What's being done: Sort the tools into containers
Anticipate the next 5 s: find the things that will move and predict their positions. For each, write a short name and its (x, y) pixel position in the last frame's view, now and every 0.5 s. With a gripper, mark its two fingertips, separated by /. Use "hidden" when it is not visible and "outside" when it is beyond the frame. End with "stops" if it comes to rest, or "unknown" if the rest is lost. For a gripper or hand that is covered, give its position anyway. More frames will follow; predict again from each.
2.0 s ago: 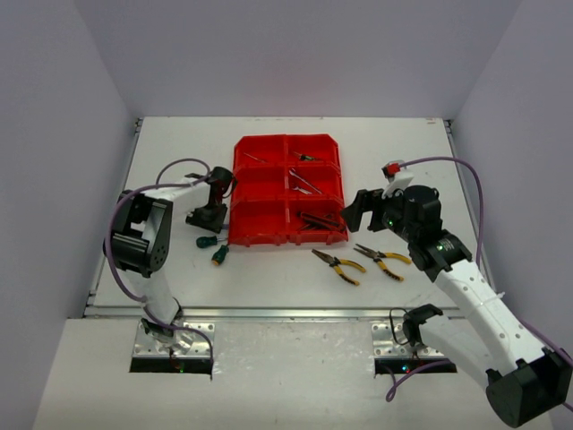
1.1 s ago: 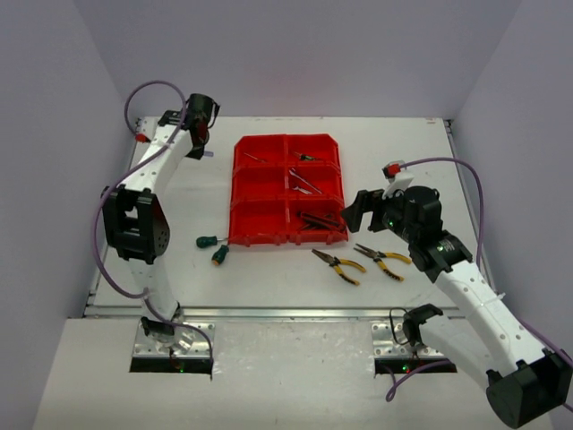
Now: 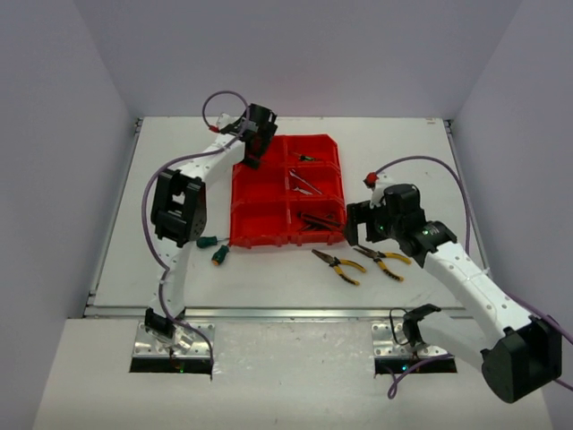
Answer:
yellow-handled pliers: (339, 265) (339, 265) (339, 267) (334, 262) (329, 257) hidden hidden hidden (258, 190) stops
robot's left gripper: (258, 159)/(271, 134) (232, 145)/(250, 119) (188, 177)/(212, 154) (177, 180)/(205, 159) (172, 179)/(201, 160) (153, 195)/(186, 178) (126, 210)/(156, 186) (128, 210)/(158, 187) (133, 208)/(164, 186) (153, 205)/(185, 189) (155, 202)/(187, 187)
robot's right gripper: (343, 233)/(370, 226) (333, 274)/(344, 264) (342, 284)/(348, 279) (339, 283)/(339, 283) (335, 275)/(335, 275) (267, 183)/(267, 182) (271, 184)/(271, 184) (268, 189)/(269, 177) (304, 188)/(321, 163) (376, 263)/(401, 251) (374, 282)/(392, 271)

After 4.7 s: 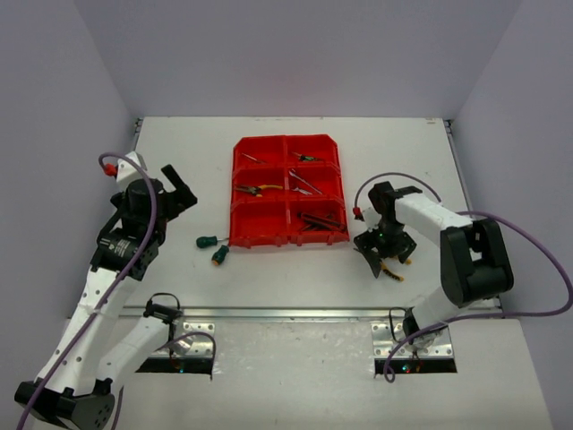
yellow-handled needle-nose pliers: (383, 261) (386, 261) (396, 251) hidden (258, 186) stops
robot's left gripper: (153, 204)/(185, 188) (155, 201)/(187, 186) (156, 201)/(189, 187) (154, 201)/(187, 186) (147, 203)/(180, 187) (146, 203)/(179, 187) (161, 212)/(190, 194) (192, 262)/(212, 238) (201, 252)/(214, 225) (203, 251)/(213, 229) (203, 240)/(205, 233)
robot's right gripper: (376, 276)/(399, 264) (383, 281)/(391, 276) (393, 272)/(395, 271) (354, 198)/(355, 197) (264, 180)/(265, 179) (261, 190)/(263, 183) (263, 188)/(277, 162) (290, 224)/(312, 202) (296, 248)/(314, 226) stops

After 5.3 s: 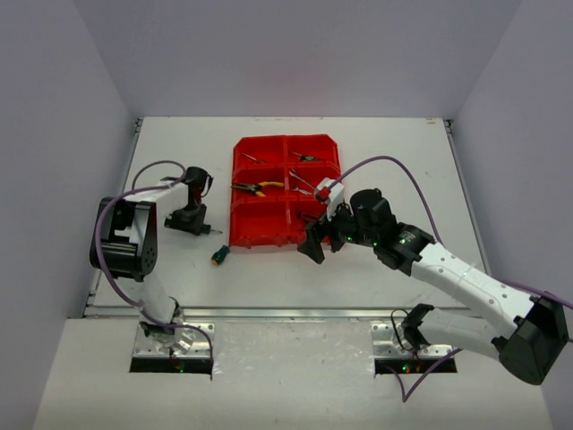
stubby green screwdriver: (204, 228) (203, 203) (241, 212) (254, 221) (263, 228) stops
stubby green screwdriver with orange cap: (221, 254) (221, 254) (221, 254) (221, 254) (221, 254) (221, 254) (221, 254) (221, 254) (221, 254) (220, 250) (214, 233)
robot's left gripper: (197, 234)/(199, 226) (196, 208)/(198, 199) (243, 206)/(248, 197) (244, 207)/(260, 184) (199, 218)/(230, 202) (197, 259)/(213, 233) (221, 271)/(224, 244) (225, 265)/(225, 238) (221, 265)/(222, 240) (219, 259)/(220, 248) (207, 246)/(207, 239)

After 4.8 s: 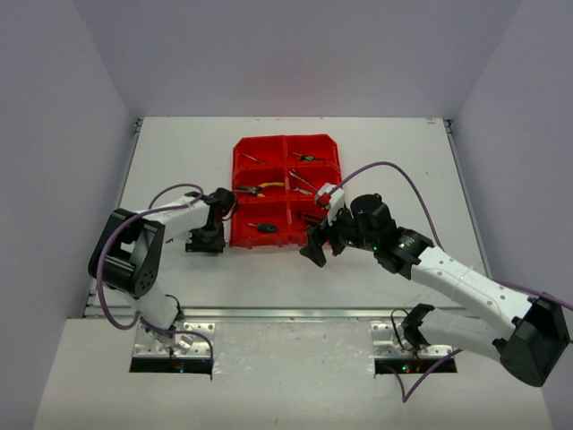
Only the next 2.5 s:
stubby green screwdriver with orange cap: (217, 244) (208, 213) (252, 203) (264, 215) (263, 225) (263, 226)
robot's left gripper: (216, 252)/(217, 244) (192, 223)/(192, 215) (246, 209)/(249, 201) (258, 222)/(264, 210) (244, 205)/(269, 186) (165, 192)/(201, 181)
robot's right gripper: (300, 251)/(319, 228) (302, 248)/(321, 226) (312, 234)/(338, 216) (320, 234)/(347, 218) (344, 223)/(377, 211) (396, 230)/(435, 226)

